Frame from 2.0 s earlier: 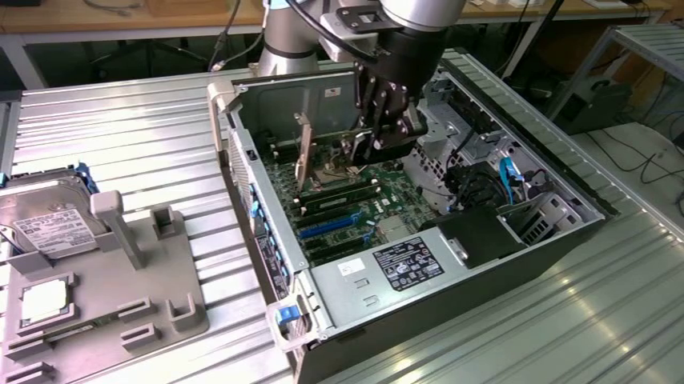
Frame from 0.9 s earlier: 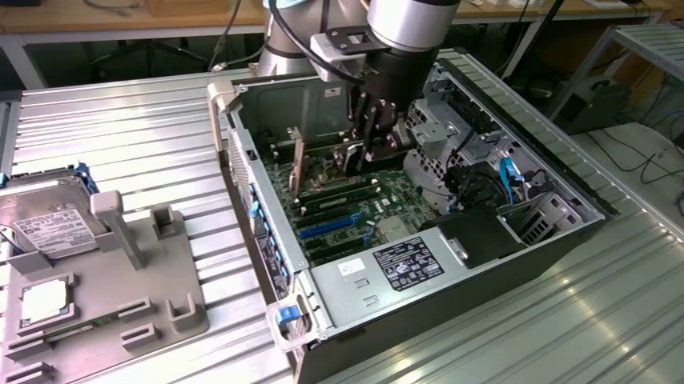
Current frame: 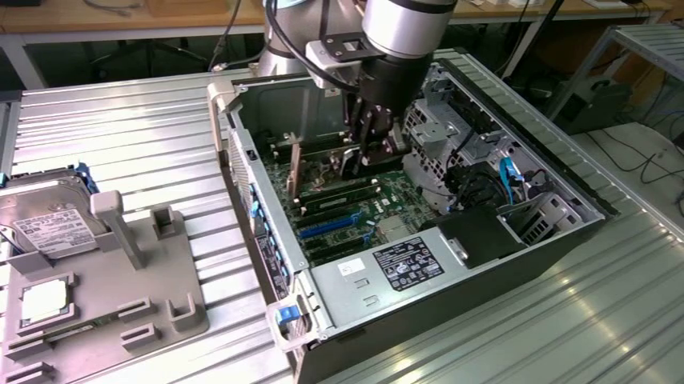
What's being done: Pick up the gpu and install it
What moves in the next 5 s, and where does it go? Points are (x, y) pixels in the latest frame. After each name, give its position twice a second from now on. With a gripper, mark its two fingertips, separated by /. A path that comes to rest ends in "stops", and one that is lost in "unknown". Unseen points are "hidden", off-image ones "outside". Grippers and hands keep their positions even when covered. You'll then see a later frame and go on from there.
graphics card with metal bracket: (348, 164) (347, 168) (346, 171) (345, 173) (344, 175) (343, 178) (343, 181) (341, 185) (340, 187) stops
gripper: (355, 160)/(361, 169) (354, 163)/(359, 173) (352, 167)/(357, 177) (351, 168)/(356, 178) (349, 170)/(354, 180) (349, 172)/(354, 182) (348, 175)/(354, 185) (347, 178)/(352, 188) (345, 181)/(350, 191) stops

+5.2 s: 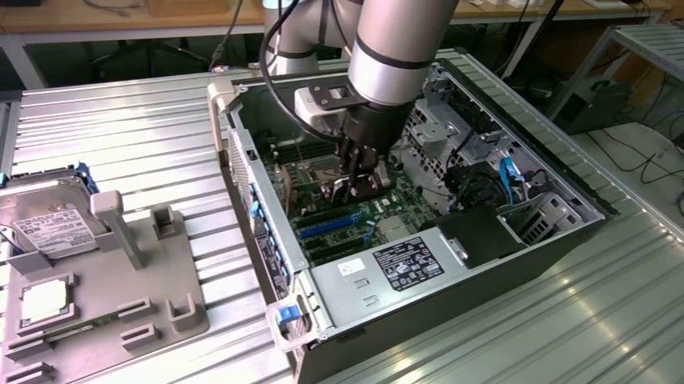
graphics card with metal bracket: (339, 193) (338, 196) (337, 197) (337, 199) (336, 201) (334, 203) (331, 208) (329, 212) stops
gripper: (346, 187)/(351, 197) (346, 190)/(351, 200) (346, 192)/(351, 202) (345, 193)/(350, 204) (344, 195)/(349, 205) (343, 196)/(348, 206) (339, 201)/(344, 211) (337, 205)/(342, 215) stops

